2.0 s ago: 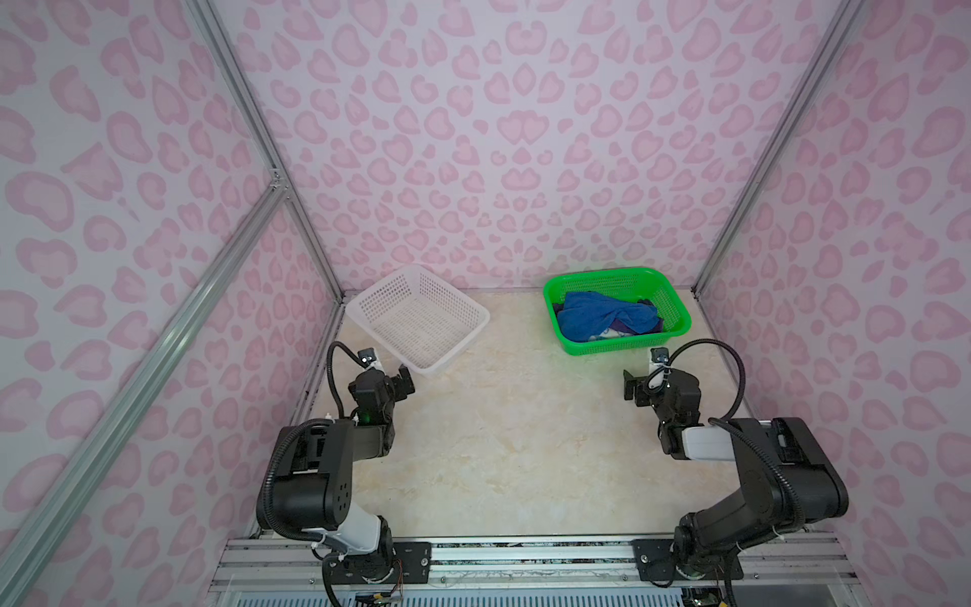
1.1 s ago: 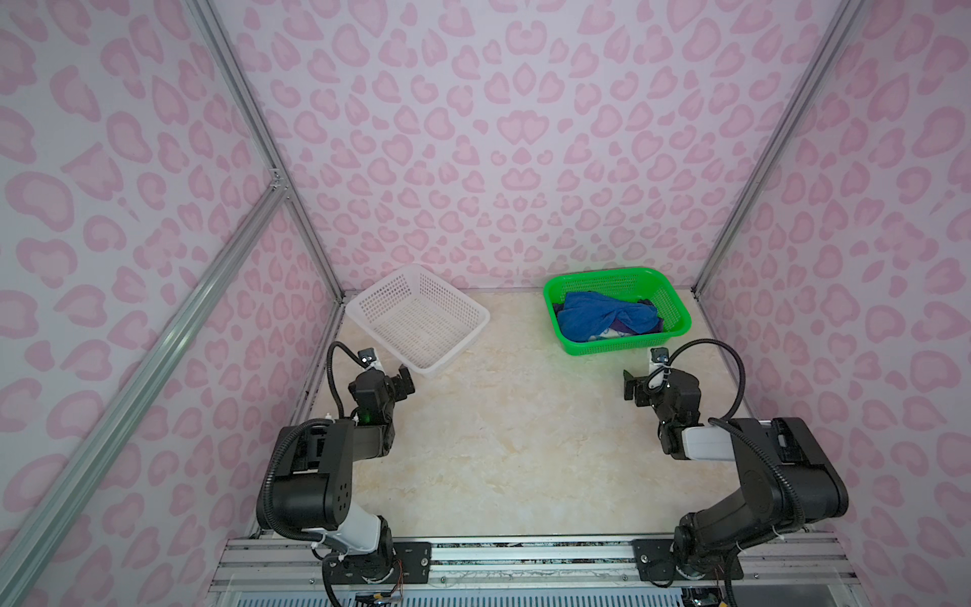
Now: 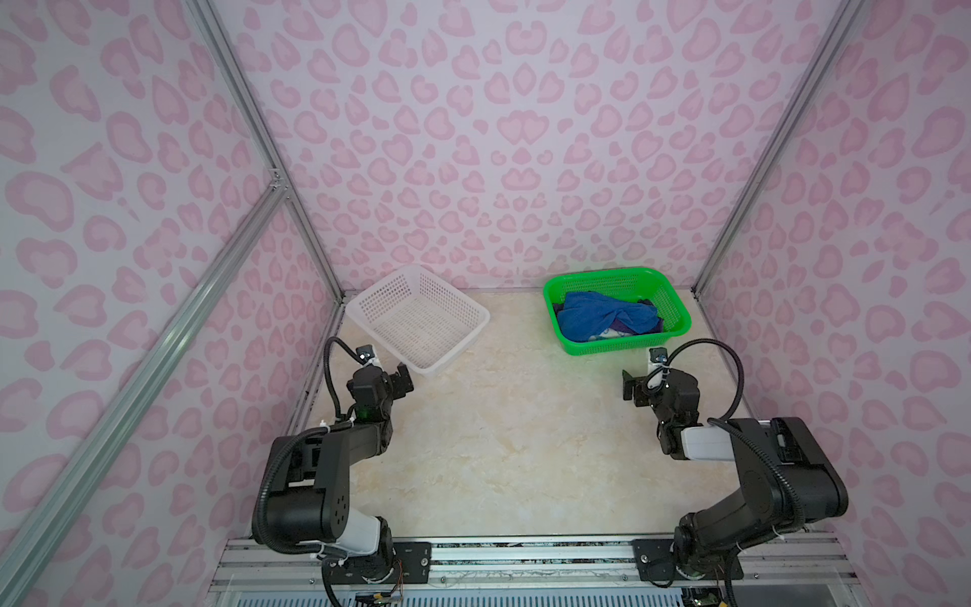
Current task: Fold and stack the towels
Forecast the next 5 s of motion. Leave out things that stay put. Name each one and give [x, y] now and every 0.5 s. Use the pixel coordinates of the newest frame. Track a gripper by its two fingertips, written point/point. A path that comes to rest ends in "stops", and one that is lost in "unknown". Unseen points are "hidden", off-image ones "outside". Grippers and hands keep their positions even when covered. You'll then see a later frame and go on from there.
blue towel: [604, 314] [604, 314] [604, 314] [604, 314] [604, 314] [604, 315] [612, 314] [637, 313] [635, 296] [630, 320] [631, 314]
green plastic basket: [616, 310] [616, 310] [616, 310] [616, 310] [616, 310] [616, 310] [621, 310] [649, 314] stops
purple towel: [610, 320] [610, 320] [610, 320] [610, 320] [610, 320] [610, 320] [607, 319] [637, 323] [641, 319] [644, 327] [641, 328]
robot's left gripper: [367, 374]/[402, 365] [372, 361]/[409, 349] [375, 397]/[413, 383] [401, 391]/[436, 380] [429, 360]/[460, 348] [451, 353]/[482, 342] stops
robot's right gripper: [625, 372]/[662, 369] [629, 363]/[665, 358] [628, 332]/[669, 328] [597, 327]/[634, 321] [572, 318]/[606, 313] [575, 315]/[603, 312] [623, 323]/[625, 323] [646, 306]/[646, 306] [654, 279]/[654, 279] [630, 321]/[636, 321] [639, 301]/[639, 301]

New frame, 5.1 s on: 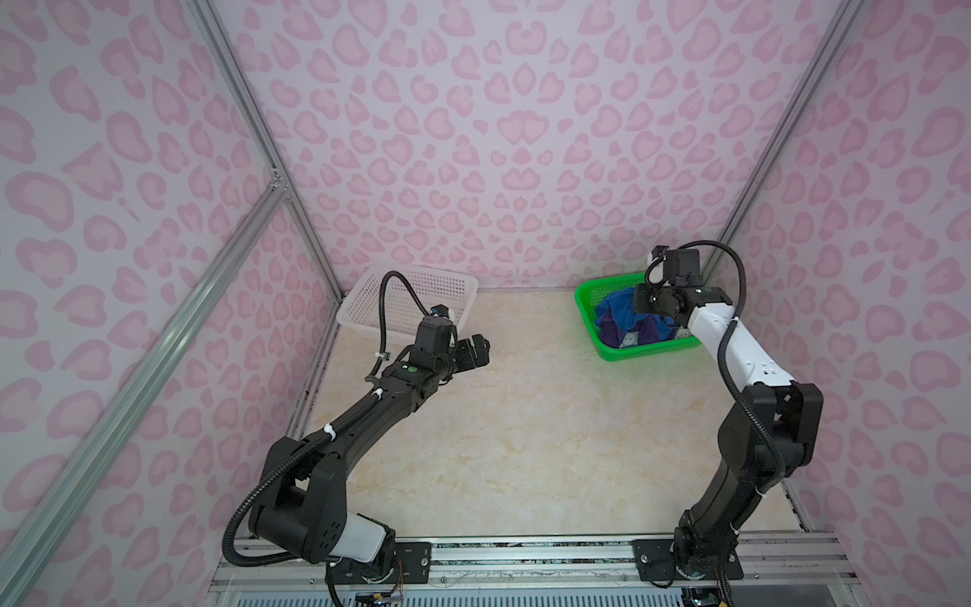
blue towel: [631, 313] [628, 329] [629, 327] [633, 328] [645, 338] [642, 340] [639, 343] [645, 328] [611, 320] [574, 337] [573, 347]
green plastic basket: [649, 314] [649, 314] [649, 314] [654, 317] [678, 334] stops
purple towel: [640, 328] [643, 331] hidden [651, 324] [668, 343] [664, 344] [661, 346] [659, 345] [658, 344] hidden hidden
robot's left gripper: [456, 353]/[489, 345] [455, 355]/[488, 347] [455, 356]/[488, 348] [455, 357]/[489, 349] [455, 357]/[489, 349] [455, 357]/[489, 350] [455, 357]/[489, 350] [453, 358]/[486, 351] [445, 357]/[479, 349] [428, 350]/[464, 344] [469, 366]/[505, 377]
robot's right gripper: [639, 296]/[641, 297] [623, 314]/[639, 314] [594, 341]/[611, 337] [598, 349]/[607, 345] [602, 343]/[607, 341] [603, 336]/[609, 335] [604, 338]/[605, 338] [627, 270]/[628, 270] [580, 225]/[580, 224] [515, 264]/[516, 263] [524, 273]/[524, 273]

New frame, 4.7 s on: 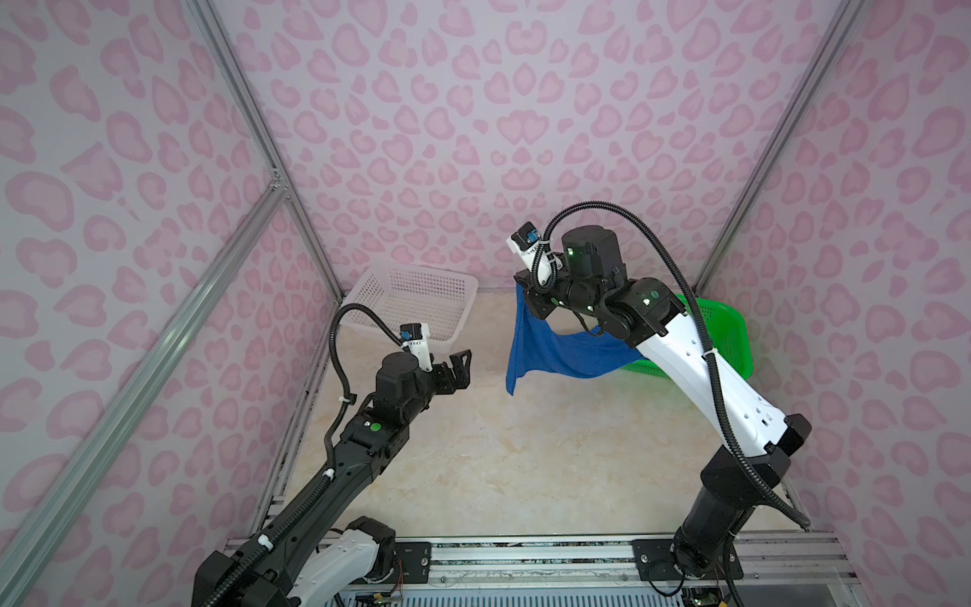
blue towel: [566, 348] [578, 346] [584, 347] [591, 363] [586, 367] [581, 368] [580, 367] [577, 367] [565, 366] [547, 373] [540, 376]
robot's left gripper: [436, 356]/[471, 354] [485, 364]/[522, 379] [513, 344]/[551, 359] [523, 341]/[557, 349] [515, 352]/[541, 357] [496, 355]/[532, 361] [486, 355]/[523, 359] [479, 356]/[517, 360] [453, 356]/[495, 358] [435, 364]/[478, 364] [441, 365]/[484, 369]
robot's right gripper: [516, 277]/[517, 277] [527, 272]/[528, 272] [533, 272]/[534, 272] [532, 272]/[533, 272] [553, 308]/[564, 303] [594, 371]/[612, 370] [591, 378]/[617, 382] [593, 369]/[594, 369] [545, 350]/[545, 349] [545, 330]/[545, 330] [563, 347]/[579, 338]

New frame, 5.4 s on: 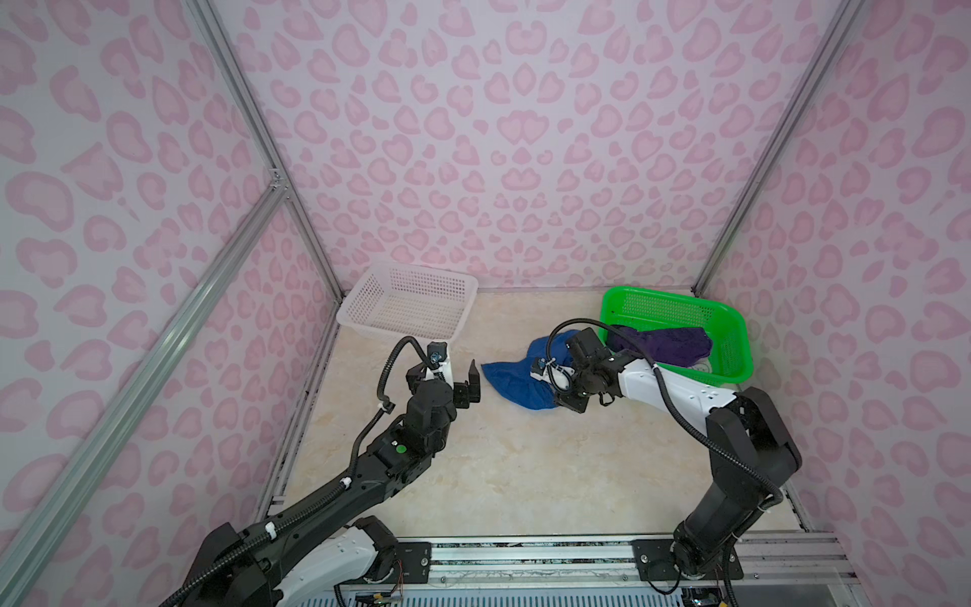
blue towel: [540, 375] [540, 375] [540, 373] [546, 378] [550, 379] [552, 379] [553, 378] [555, 377] [555, 373] [558, 357] [550, 334]
robot's left gripper: [431, 360]/[474, 362] [428, 360]/[470, 363] [439, 354]/[480, 365] [471, 344]/[493, 377] [494, 365]/[503, 400] [510, 379]/[516, 412] [505, 397]/[509, 424] [512, 399]/[513, 413] [511, 404]/[511, 404] [501, 341]/[502, 342] [477, 256]/[478, 256]
robot's right gripper: [555, 402]/[560, 389] [551, 414]/[553, 402] [554, 401]/[554, 400] [577, 399]/[577, 398] [586, 391]/[587, 391] [584, 388]/[584, 388] [583, 386]/[583, 386] [582, 386]/[583, 385] [582, 385]/[582, 384] [582, 348]/[582, 347] [595, 264]/[597, 264]

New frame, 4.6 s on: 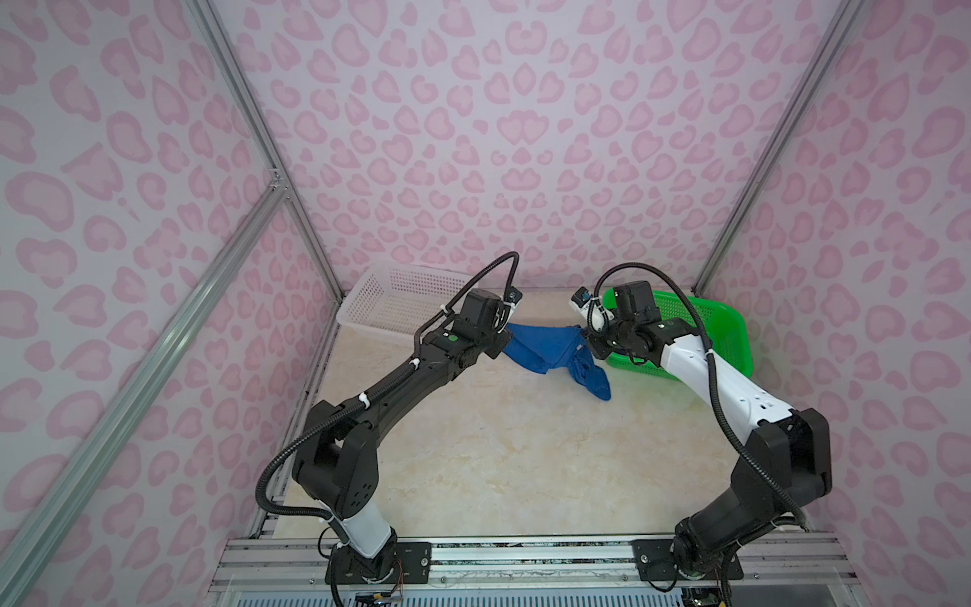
blue towel: [558, 354] [548, 329] [537, 303] [533, 322] [530, 340] [535, 341] [509, 367] [503, 377] stops
robot's left gripper: [497, 325]/[497, 325] [474, 245]/[475, 245] [457, 237]/[459, 238] [436, 225]/[437, 226] [455, 212]/[456, 212] [477, 206]/[478, 207] [483, 230]/[484, 230] [511, 282]/[511, 282] [536, 337]/[536, 337] [528, 356]/[528, 356] [525, 358]/[525, 359]
robot's right gripper: [582, 333]/[583, 333] [600, 250]/[601, 249] [615, 247]/[616, 246] [646, 236]/[647, 235] [635, 217]/[636, 216] [622, 206]/[624, 205] [598, 236]/[599, 235] [568, 286]/[582, 273] [561, 302]/[571, 285] stops

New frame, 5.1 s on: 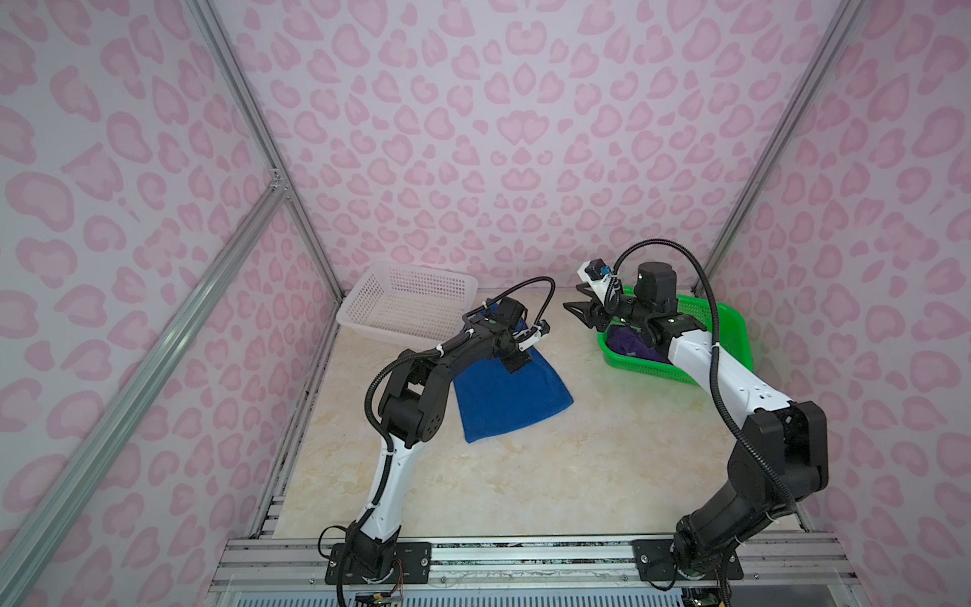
blue towel: [504, 379] [504, 379] [508, 376] [507, 381] [505, 385] [505, 385] [505, 385] [507, 389] [509, 399] stops
robot's left gripper: [524, 360]/[524, 360] [521, 355]/[522, 356] [502, 284]/[503, 285] [498, 290]/[499, 291] [499, 287]/[500, 288] [499, 279]/[500, 280] [507, 278]/[508, 278] [504, 299]/[505, 299] [506, 344]/[507, 344] [484, 348]/[484, 348] [482, 347]/[482, 347]
robot's right gripper: [564, 304]/[576, 288] [555, 313]/[566, 297] [552, 318]/[563, 301] [544, 321]/[554, 303] [519, 355]/[531, 336] [487, 366]/[506, 349] [481, 355]/[509, 341] [518, 329]/[522, 328] [547, 347]/[551, 344] [510, 402]/[518, 392] [501, 412]/[508, 402]

